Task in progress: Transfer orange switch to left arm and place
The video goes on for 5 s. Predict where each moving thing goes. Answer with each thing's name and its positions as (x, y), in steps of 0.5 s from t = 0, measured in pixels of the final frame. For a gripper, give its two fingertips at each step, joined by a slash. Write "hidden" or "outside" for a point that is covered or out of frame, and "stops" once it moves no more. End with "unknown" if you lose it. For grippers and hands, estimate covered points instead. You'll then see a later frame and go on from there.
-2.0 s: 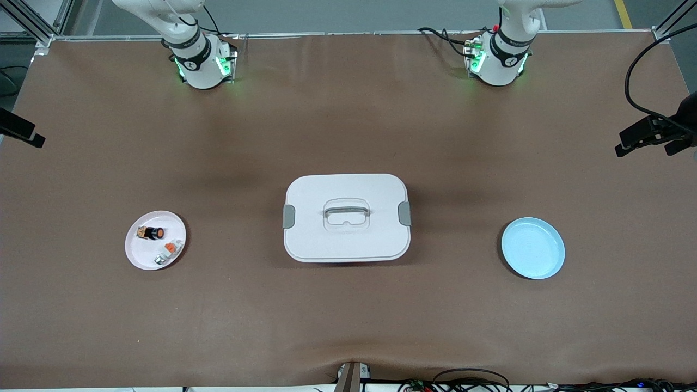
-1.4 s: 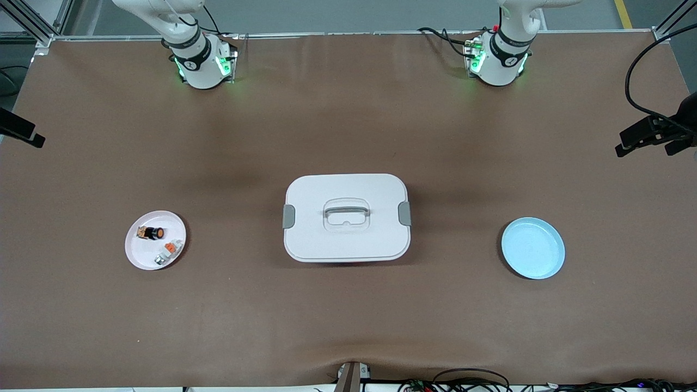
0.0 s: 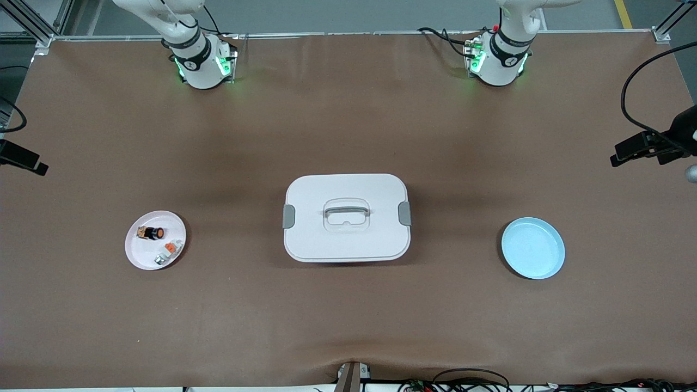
robot's left gripper: (613, 163)/(657, 161) (603, 173)/(645, 171) (603, 175)/(644, 173) (603, 178)/(643, 176) stops
robot's right gripper: (1, 165)/(44, 171) (21, 175)/(62, 180) (63, 197)/(97, 201) (92, 208)/(123, 210) (103, 217)/(130, 217) (111, 225)/(137, 225) (115, 229)/(142, 230) (122, 229)/(148, 230) (131, 231)/(157, 231) stops

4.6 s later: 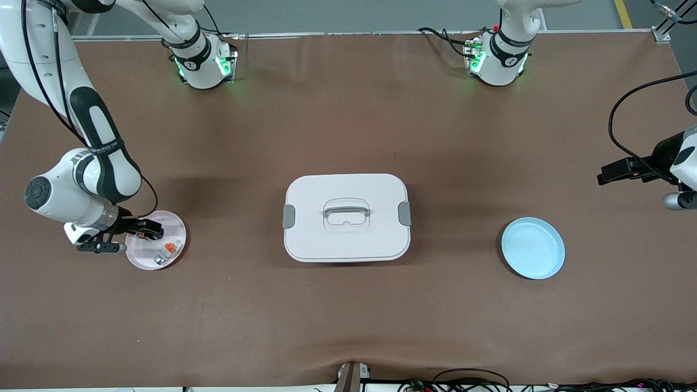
black and orange switch: (150, 233) (150, 233) (150, 233) (151, 231) (154, 223) (172, 214) (201, 207) (235, 201) (272, 196) (301, 181) (321, 154)
robot's left gripper: (601, 181)/(641, 178) (601, 181)/(641, 178) (601, 181)/(641, 178) (601, 181)/(641, 178) (597, 181)/(636, 179) (579, 164)/(612, 166) (531, 135)/(558, 144) (472, 118)/(497, 126) (425, 108)/(450, 117) (387, 105)/(411, 114) (358, 120)/(382, 126)
robot's right gripper: (134, 231)/(159, 232) (135, 231)/(160, 232) (139, 232)/(159, 232) (143, 230)/(161, 231) (145, 218)/(162, 224) (160, 204)/(177, 217) (199, 200)/(211, 221) (238, 192)/(247, 217) (275, 189)/(281, 216) (306, 172)/(310, 201) (334, 147)/(340, 175)

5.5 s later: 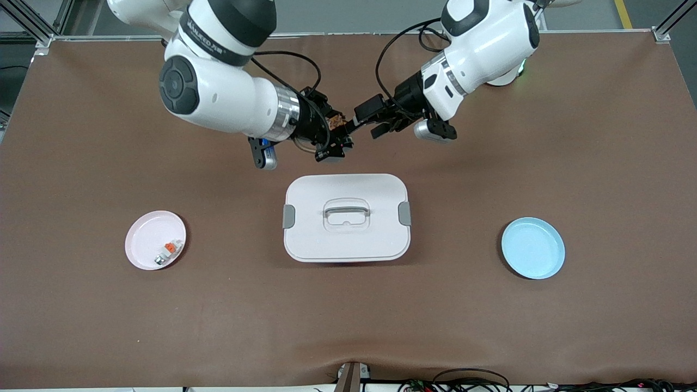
black and orange switch: (337, 122) (340, 116) (344, 113) (348, 111) (351, 112) (351, 114) (356, 120) (385, 123) (441, 127) (502, 135) (560, 143)
robot's left gripper: (348, 130)/(371, 135) (339, 124)/(362, 128) (338, 123)/(362, 128) (335, 122)/(354, 125) (337, 124)/(346, 125) (338, 124)/(346, 125) (339, 125)/(348, 126) (372, 120)/(383, 121) (420, 119)/(432, 119) (484, 126)/(497, 127) (548, 143)/(559, 141)
robot's right gripper: (340, 118)/(349, 147) (346, 108)/(355, 136) (349, 106)/(359, 135) (349, 108)/(358, 136) (350, 108)/(359, 136) (344, 106)/(356, 143) (339, 110)/(353, 146) (311, 130)/(339, 152) (239, 156)/(276, 165) (156, 180)/(198, 175) (72, 194)/(115, 185)

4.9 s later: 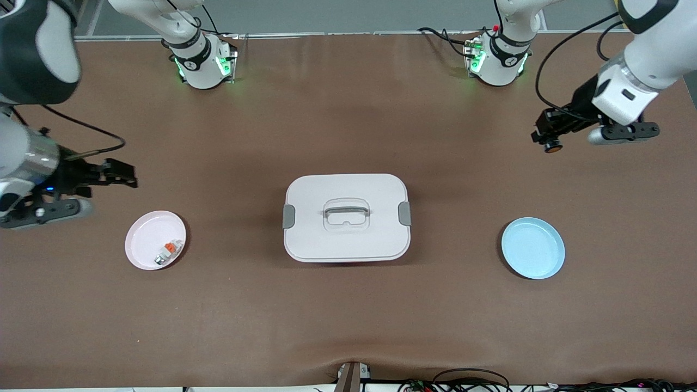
black and orange switch: (548, 142) (595, 148) (615, 157) (612, 182) (584, 207) (569, 226) (556, 237) (543, 243) (533, 245) stops
robot's left gripper: (535, 139)/(547, 139) (584, 153)/(595, 150) (609, 169)/(616, 161) (606, 195)/(608, 184) (583, 220)/(582, 207) (570, 234)/(569, 222) (556, 245)/(555, 234) (543, 250)/(541, 239) (531, 252)/(530, 241) (530, 255)/(529, 245) (534, 264)/(532, 237)
robot's right gripper: (90, 192)/(133, 183) (39, 198)/(84, 192) (31, 197)/(77, 192) (14, 190)/(62, 191) outside/(50, 174) (0, 148)/(49, 152) (3, 141)/(49, 144) (7, 139)/(53, 143) stops

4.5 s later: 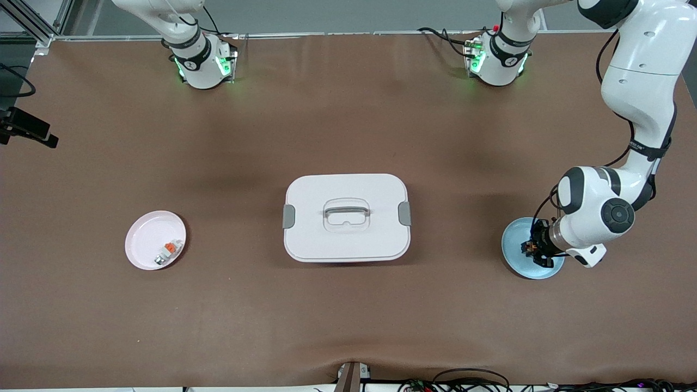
robot's left gripper: (530, 255)/(529, 245) (535, 264)/(532, 237) (546, 271)/(542, 242) (563, 264)/(563, 233) (590, 247)/(603, 219) (620, 225)/(643, 201) (638, 208)/(670, 189) (629, 189)/(667, 173) (582, 190)/(623, 179) (618, 185)/(665, 183) (625, 166)/(676, 165)
robot's right gripper: (10, 140)/(55, 143) (10, 140)/(55, 143) (12, 140)/(57, 143) (22, 137)/(66, 139) (21, 133)/(66, 135) (22, 130)/(66, 133) (26, 127)/(70, 129) (30, 127)/(73, 128) (29, 127)/(72, 128) (20, 126)/(63, 129) (17, 125)/(60, 129)

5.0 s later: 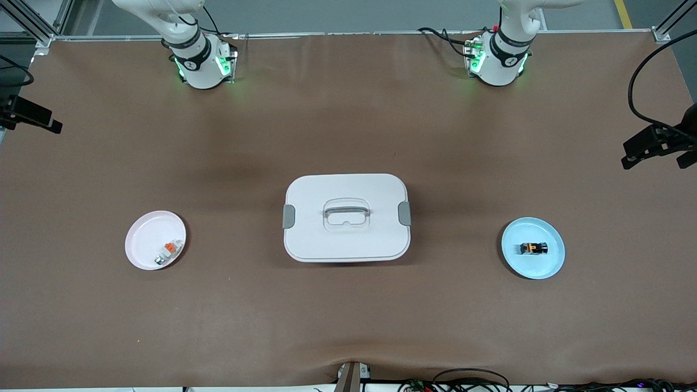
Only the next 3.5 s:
robot's left gripper: (625, 165)/(677, 164) (619, 155)/(668, 155) (619, 154)/(668, 154) (620, 153)/(668, 154) (621, 153)/(669, 154) (623, 153)/(670, 153) (622, 153)/(669, 152) (617, 157)/(663, 156)

